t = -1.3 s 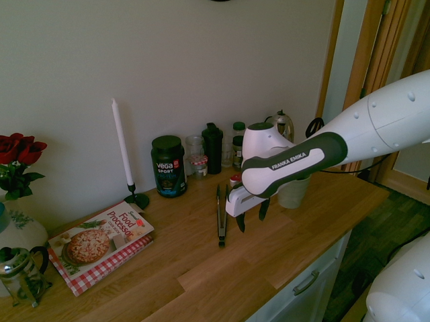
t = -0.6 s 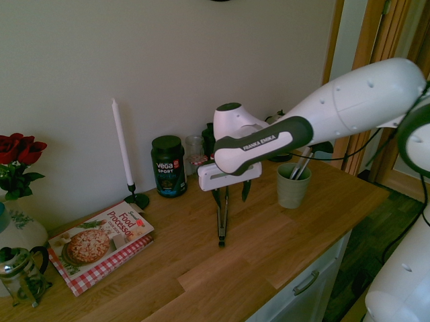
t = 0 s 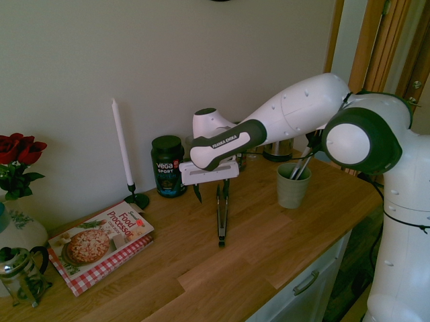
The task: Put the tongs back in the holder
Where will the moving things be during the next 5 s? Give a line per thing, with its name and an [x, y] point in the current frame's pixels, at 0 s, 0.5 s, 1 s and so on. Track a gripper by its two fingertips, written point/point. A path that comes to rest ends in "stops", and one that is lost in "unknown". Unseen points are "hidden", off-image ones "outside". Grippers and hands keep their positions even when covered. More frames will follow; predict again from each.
black and silver tongs: [222, 213] [220, 213] [218, 213] [216, 213] [214, 203] [215, 173] [253, 137] [284, 114] [287, 145] [284, 161] [285, 163]
robot gripper: [201, 203]/[225, 199] [201, 206]/[222, 202] [201, 209]/[219, 205] [206, 208]/[216, 206] [208, 195]/[215, 194] [210, 163]/[217, 163] [247, 129]/[253, 128] [278, 108]/[284, 106] [282, 138]/[287, 136] [279, 154]/[285, 152] [279, 155]/[288, 152]

